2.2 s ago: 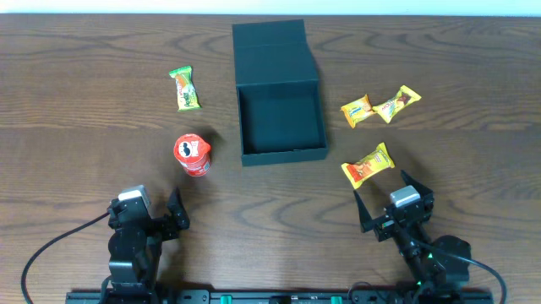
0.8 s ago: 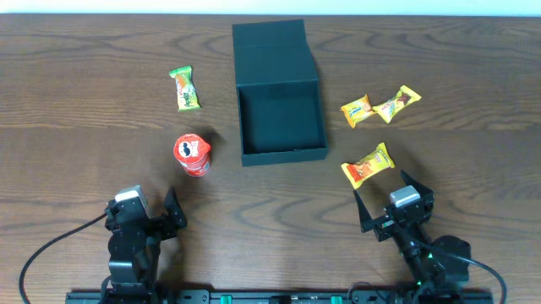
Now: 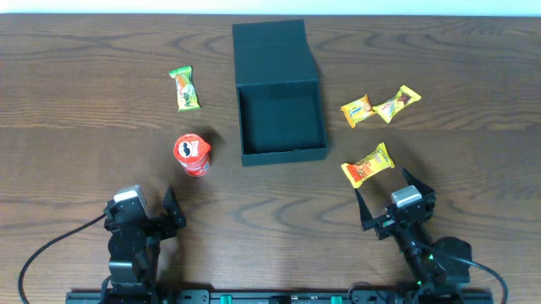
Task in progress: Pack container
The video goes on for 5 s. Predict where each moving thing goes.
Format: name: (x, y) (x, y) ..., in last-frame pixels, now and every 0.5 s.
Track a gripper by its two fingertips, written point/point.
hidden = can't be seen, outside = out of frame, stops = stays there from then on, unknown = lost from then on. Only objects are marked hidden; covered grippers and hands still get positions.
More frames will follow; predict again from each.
left gripper: (108, 203)/(170, 187) (96, 163)/(156, 161) (95, 120)/(161, 122) (110, 95)/(170, 96) (141, 93)/(182, 91) (146, 85)/(187, 84) (151, 81)/(192, 79) (152, 88)/(192, 86) (154, 95)/(193, 93) (153, 98)/(191, 96) (150, 101)/(189, 99)
right gripper: (356, 189)/(403, 169) (387, 167)/(450, 157) (378, 107)/(421, 115) (371, 74)/(407, 88) (370, 78)/(413, 82) (374, 62)/(415, 72) (378, 52)/(416, 69) (381, 69)/(415, 91) (383, 85)/(414, 113) (384, 94)/(409, 121) (385, 96)/(404, 117)

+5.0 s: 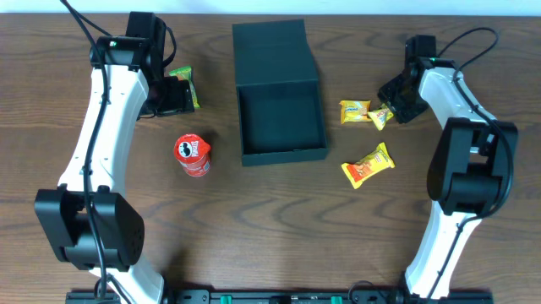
yellow and brown snack bar: (391, 109) (394, 116) (384, 105) (361, 94) (333, 104) (305, 115) (295, 118) (295, 117) (298, 117) (303, 120) (306, 118)
left gripper: (150, 101)/(189, 99) (150, 101)/(189, 99) (150, 101)/(189, 98) (146, 100)/(184, 96) (136, 100)/(174, 93) (126, 101)/(163, 89) (122, 105)/(158, 92) (120, 111)/(156, 98) stops
right gripper: (385, 96)/(404, 117) (387, 104)/(407, 121) (375, 95)/(396, 103) (351, 86)/(372, 84) (323, 99)/(343, 93) (296, 112)/(314, 103) (283, 116)/(300, 105) (281, 115)/(299, 103) (285, 116)/(303, 106) (289, 116)/(310, 114) (290, 114)/(312, 112)

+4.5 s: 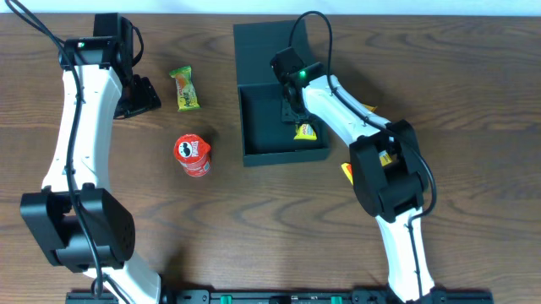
dark green box with open lid: (281, 93) (282, 93) (282, 93) (282, 93) (282, 94) (276, 95) (269, 96) (265, 94) (264, 90) stops
yellow and brown snack bar: (303, 120) (306, 118) (308, 117) (308, 117) (308, 117) (303, 118) (295, 119) (291, 118) (290, 116) stops
left gripper: (120, 112)/(156, 100) (120, 111)/(156, 99) (120, 111)/(156, 98) (120, 111)/(156, 98) (120, 111)/(156, 99) (120, 111)/(157, 99) (120, 111)/(157, 100) (120, 112)/(157, 101) (120, 112)/(158, 103) (121, 109)/(159, 101) (124, 94)/(162, 90)
right gripper: (289, 116)/(310, 114) (290, 114)/(312, 112) (290, 113)/(314, 111) (290, 115)/(313, 111) (290, 116)/(313, 111) (283, 113)/(306, 106) (272, 107)/(296, 99) (263, 102)/(286, 94) (254, 99)/(277, 90) (258, 93)/(283, 84) (297, 80)/(331, 73)

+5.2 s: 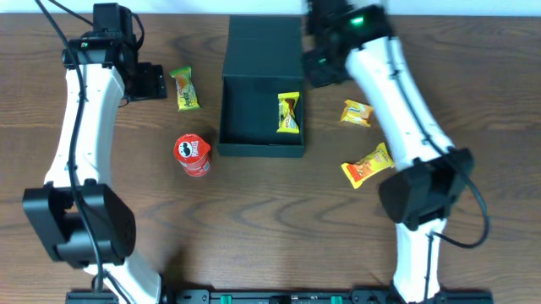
green snack bar: (185, 88) (185, 88) (185, 88) (185, 88) (185, 88) (185, 88) (184, 91) (192, 87) (219, 79) (241, 93) (262, 106)
left gripper: (125, 89)/(163, 86) (145, 87)/(183, 84) (165, 85)/(202, 83) (173, 84)/(206, 81) (174, 84)/(200, 82) (176, 86)/(197, 84) (176, 87)/(195, 86) (184, 82)/(202, 82) (212, 74)/(231, 75) (234, 88)/(252, 90) (255, 102)/(273, 105)
right gripper: (310, 76)/(347, 69) (326, 85)/(368, 83) (342, 94)/(389, 97) (351, 98)/(400, 103) (366, 98)/(414, 103) (380, 96)/(428, 105) (393, 94)/(439, 105) (408, 93)/(453, 106) (421, 93)/(465, 108) stops

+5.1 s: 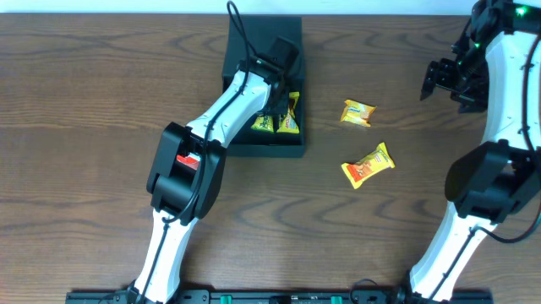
small yellow-orange snack packet: (358, 113) (358, 113) (358, 113) (358, 113) (358, 113) (358, 113) (358, 113) (362, 116) hidden hidden (258, 95)
left gripper: (260, 105)/(277, 108) (260, 107)/(278, 110) (255, 98)/(274, 102) (209, 90)/(231, 93) (129, 90)/(158, 80) (108, 91)/(145, 76) (108, 95)/(146, 80) (108, 95)/(146, 79) (100, 92)/(137, 76) (95, 92)/(133, 76) (96, 96)/(135, 82)
right gripper: (424, 94)/(467, 109) (420, 92)/(461, 105) (403, 83)/(443, 94) (356, 84)/(396, 94) (342, 95)/(382, 107) (341, 103)/(380, 116) (343, 110)/(374, 121) (346, 112)/(376, 122) (299, 92)/(327, 97) (257, 81)/(284, 83) (245, 97)/(271, 97)

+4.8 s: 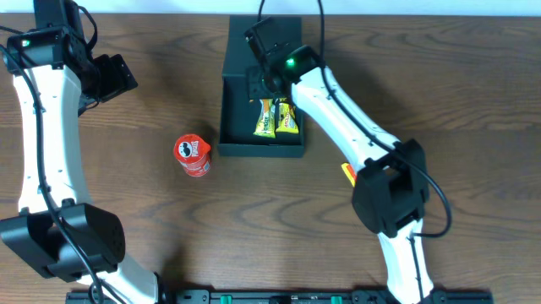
small yellow-orange snack packet: (265, 90) (248, 103) (241, 108) hidden hidden hidden (239, 101) stops
left gripper: (96, 95)/(134, 80) (98, 98)/(137, 84) (91, 103)/(133, 91) (85, 107)/(128, 96) (90, 106)/(133, 96) (106, 118)/(150, 112) (117, 141)/(164, 137) (139, 166)/(187, 169) (166, 176)/(212, 191) (157, 179)/(211, 191) (157, 175)/(214, 185)
right gripper: (252, 91)/(279, 91) (234, 105)/(260, 104) (228, 112)/(253, 110) (224, 111)/(255, 110) (221, 112)/(256, 112) (229, 109)/(259, 108) (253, 88)/(283, 88) (324, 51)/(359, 56) (419, 30)/(456, 41) (450, 29)/(485, 44) (454, 30)/(489, 46)

